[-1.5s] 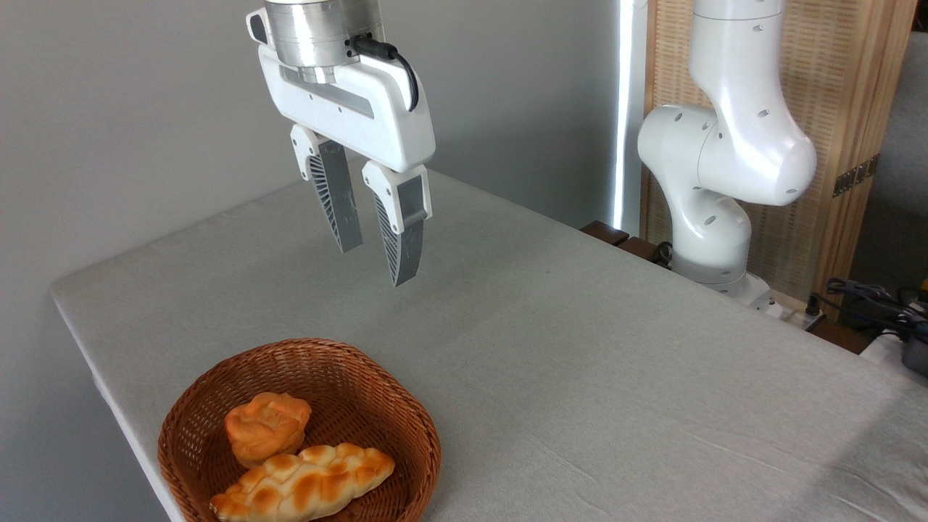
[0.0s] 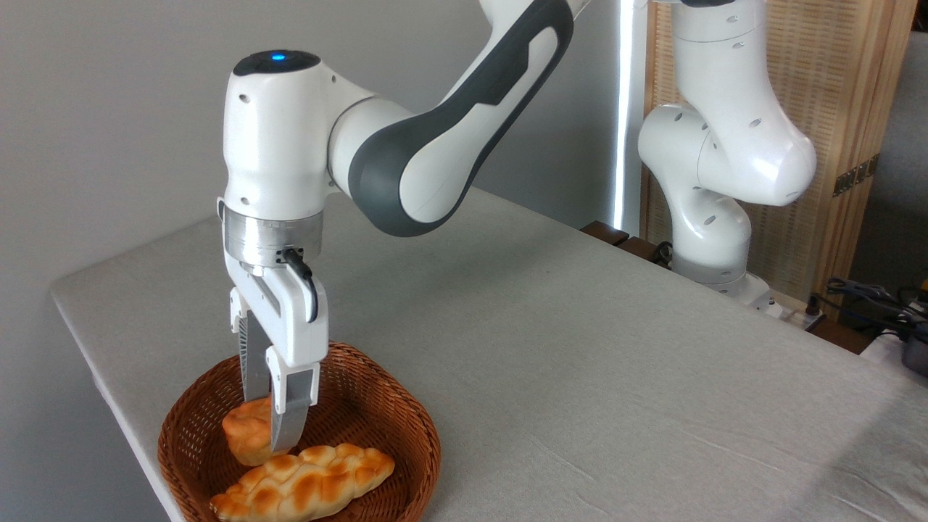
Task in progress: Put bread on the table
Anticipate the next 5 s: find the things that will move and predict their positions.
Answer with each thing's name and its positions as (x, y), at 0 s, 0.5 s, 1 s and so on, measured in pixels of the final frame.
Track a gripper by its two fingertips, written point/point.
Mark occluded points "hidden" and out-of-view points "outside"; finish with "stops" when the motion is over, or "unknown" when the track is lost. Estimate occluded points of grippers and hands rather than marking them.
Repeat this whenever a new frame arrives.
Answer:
small round orange bread bun: (261, 431) (258, 423) (259, 410) (275, 410) (335, 380) (395, 350) (445, 329) (454, 344) (462, 358) stops
robot gripper: (258, 412)/(284, 451) (257, 407)/(281, 446) (259, 406)/(278, 442) (276, 406)/(285, 424) (335, 376)/(344, 392) (394, 346)/(403, 360) (434, 316)/(447, 331) (397, 286)/(425, 309) (361, 257)/(403, 287) (350, 247)/(397, 279) (345, 243)/(396, 275)

